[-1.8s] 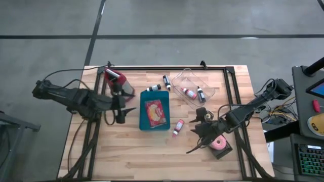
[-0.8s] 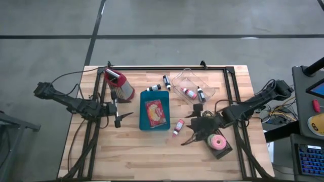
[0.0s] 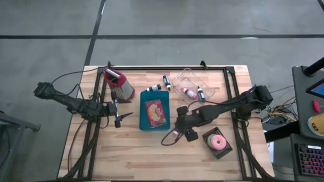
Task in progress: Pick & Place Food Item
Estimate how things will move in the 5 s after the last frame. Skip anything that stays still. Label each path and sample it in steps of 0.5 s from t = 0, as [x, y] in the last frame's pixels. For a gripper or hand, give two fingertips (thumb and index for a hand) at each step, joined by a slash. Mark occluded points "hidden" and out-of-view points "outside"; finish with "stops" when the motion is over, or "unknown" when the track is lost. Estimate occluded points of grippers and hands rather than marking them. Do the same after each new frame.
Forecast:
pink food coloring bottle: [178, 128] [178, 128] [178, 128] [178, 128] [178, 128] [179, 129] [179, 130] [180, 137] [174, 140] [167, 142] [169, 144]
robot's right gripper: [181, 132]/[178, 121] [183, 131]/[178, 121] [182, 132]/[177, 122] [182, 131]/[176, 122] [181, 132]/[177, 125] [180, 129]/[179, 127] [182, 134]/[181, 131] [182, 140]/[180, 138] [174, 143]/[172, 141] [165, 144]/[163, 141] [166, 147]/[164, 145]

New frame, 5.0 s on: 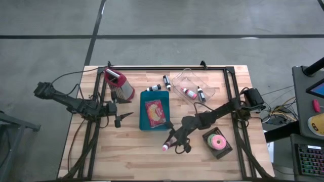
pink food coloring bottle: [169, 144] [166, 140] [162, 121] [166, 106] [179, 93] [189, 86] [191, 85] [193, 85] [195, 85] [196, 87] [196, 89]
robot's right gripper: [166, 147]/[164, 145] [164, 142]/[162, 139] [158, 122]/[158, 119] [164, 105]/[165, 102] [178, 92]/[180, 90] [188, 87]/[190, 84] [189, 87]/[190, 85] [193, 87]/[194, 85] [194, 87]/[195, 85] [195, 91]/[196, 89] [198, 95]/[199, 93]

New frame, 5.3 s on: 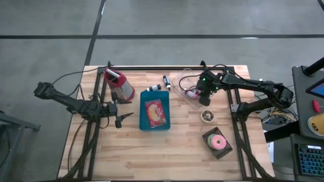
human hand: outside outside outside outside outside outside outside outside [137, 181]/[143, 180] [147, 179]/[156, 175] [156, 176]/[169, 169]
robot's left gripper: [132, 103]/[134, 113] [132, 103]/[134, 113] [132, 103]/[134, 113] [132, 103]/[134, 113] [132, 103]/[134, 113] [138, 101]/[140, 112] [151, 95]/[151, 105] [157, 88]/[153, 96] [161, 80]/[155, 86] [165, 76]/[158, 80] [170, 75]/[164, 78]
robot's right gripper: [198, 95]/[199, 93] [200, 96]/[200, 94] [202, 99]/[202, 95] [199, 94]/[200, 87] [196, 90]/[197, 83] [183, 99]/[183, 91] [181, 119]/[179, 111] [189, 139]/[183, 132] [191, 141]/[186, 134] stops

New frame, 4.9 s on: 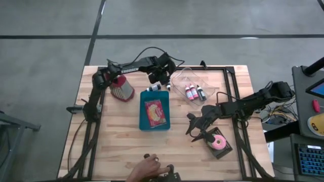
black food coloring bottle: [167, 82] [167, 82] [167, 82] [167, 82] [167, 82] [167, 82] [167, 81] [167, 78] [167, 75] [169, 73] [170, 71]
human hand: [156, 176]/[170, 169] [156, 176]/[169, 169] [154, 174]/[167, 166] [152, 172]/[164, 163] [151, 172]/[163, 164] [151, 172]/[162, 164] [150, 172]/[161, 162] [148, 172]/[159, 162] [147, 173]/[157, 163] [146, 176]/[156, 166] [145, 179]/[154, 170]
robot's left gripper: [171, 74]/[164, 78] [170, 77]/[164, 81] [168, 80]/[162, 84] [167, 78]/[161, 81] [166, 79]/[162, 82] [165, 79]/[162, 81] [165, 77]/[162, 80] [165, 74]/[162, 77] [164, 72]/[161, 74] [163, 70]/[161, 73] [166, 65]/[164, 69]

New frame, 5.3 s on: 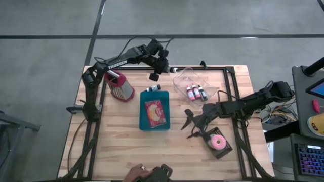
black food coloring bottle: [171, 70] [172, 74] [174, 76] [175, 75] [176, 76] stops
robot's left gripper: [168, 68]/[167, 72] [170, 75]/[168, 78] [172, 76]/[171, 79] [175, 76]/[173, 79] stops
robot's right gripper: [186, 138]/[181, 131] [180, 131]/[177, 122] [177, 112]/[178, 104] [182, 93]/[186, 84] [175, 86]/[179, 77] [175, 81]/[179, 72] [171, 81]/[175, 74] [172, 80]/[174, 74] stops

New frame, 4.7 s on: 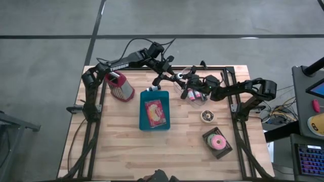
black food coloring bottle: [177, 77] [177, 78] [176, 79] [176, 79] [177, 79] [179, 80] [183, 82] [187, 84] [189, 87] stops
robot's left gripper: [176, 77]/[174, 81] [176, 76]/[173, 82] [174, 78]/[170, 85] [170, 82]/[166, 89] [165, 86]/[160, 92] stops
robot's right gripper: [173, 79]/[174, 76] [173, 80]/[173, 77] [172, 80]/[173, 77] [172, 80]/[173, 77] [172, 80]/[173, 77] [174, 82]/[175, 79] [184, 81]/[185, 79] [191, 86]/[192, 84] [190, 90]/[190, 87] stops

